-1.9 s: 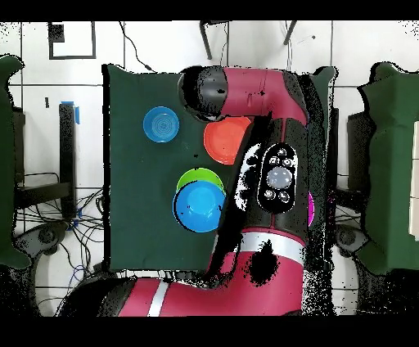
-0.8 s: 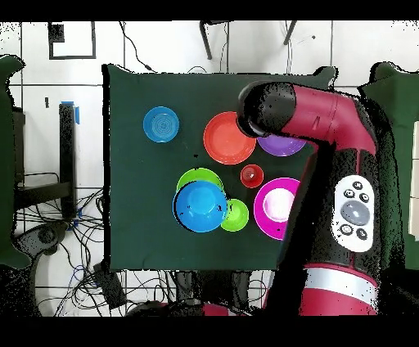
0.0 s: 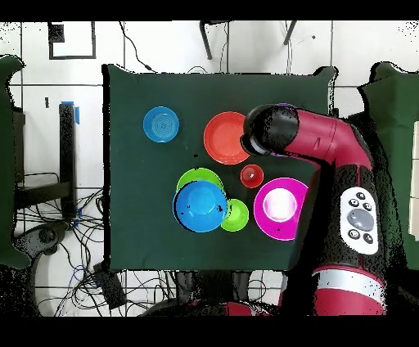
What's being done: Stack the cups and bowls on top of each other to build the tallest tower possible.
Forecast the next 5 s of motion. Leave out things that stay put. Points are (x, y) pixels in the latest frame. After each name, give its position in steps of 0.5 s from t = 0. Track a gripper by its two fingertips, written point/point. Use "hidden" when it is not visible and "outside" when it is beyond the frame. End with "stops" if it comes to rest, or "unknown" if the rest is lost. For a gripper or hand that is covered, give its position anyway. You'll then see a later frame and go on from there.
purple bowl: (282, 130) (282, 130) (282, 130) (282, 130) (282, 130) (283, 130) (283, 130) (283, 130) (286, 130) (296, 129) (296, 135)
gripper: (266, 129)/(276, 139) (267, 124)/(277, 134) (264, 114)/(274, 124) (263, 102)/(273, 111) (258, 114)/(268, 121) (252, 118)/(262, 125) (254, 120)/(265, 125) (257, 121)/(267, 126) (259, 121)/(267, 125) (275, 117)/(275, 117) (278, 118)/(278, 118)

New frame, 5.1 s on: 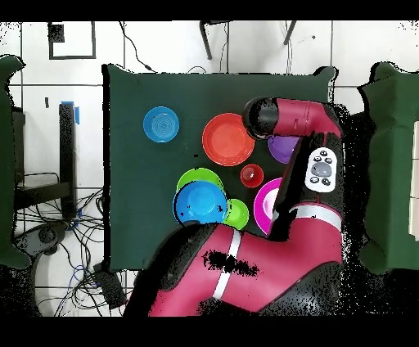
purple bowl: (296, 136) (291, 148) (283, 147) (274, 144) (260, 144) (238, 151) (219, 168) (203, 187) (196, 195) (190, 199) (197, 201)
gripper: (278, 121)/(278, 121) (271, 132)/(271, 132) (263, 126)/(263, 126) (255, 125)/(255, 125) (243, 122)/(243, 122) (220, 128)/(220, 128) (201, 146)/(201, 146) (194, 163)/(194, 163) (186, 170)/(186, 170) (179, 172)/(179, 172) (188, 175)/(188, 175)

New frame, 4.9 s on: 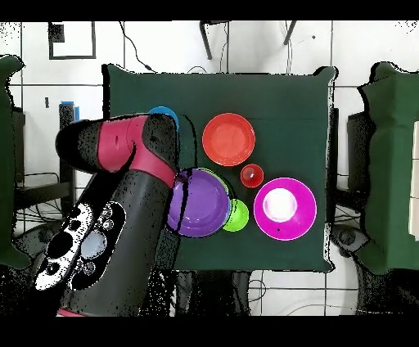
purple bowl: (195, 202) (205, 198) (208, 194) (210, 199) (209, 203) (204, 204) (198, 202) (197, 204) stops
gripper: (186, 175)/(186, 175) (196, 170)/(196, 170) (199, 167)/(199, 167) (200, 174)/(200, 174) (200, 176)/(200, 176) (196, 177)/(196, 177) (193, 176)/(193, 176) (190, 178)/(190, 178) (190, 180)/(190, 180) stops

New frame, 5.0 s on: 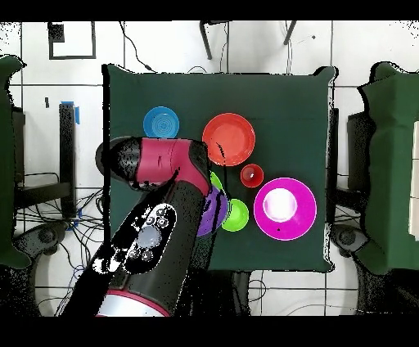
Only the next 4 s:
gripper: (189, 182)/(189, 182) (188, 179)/(194, 190) (190, 180)/(196, 192) (191, 180)/(197, 192) (199, 176)/(205, 188) (209, 164)/(215, 177) (218, 156)/(223, 169) (238, 149)/(243, 163) (244, 140)/(250, 153)

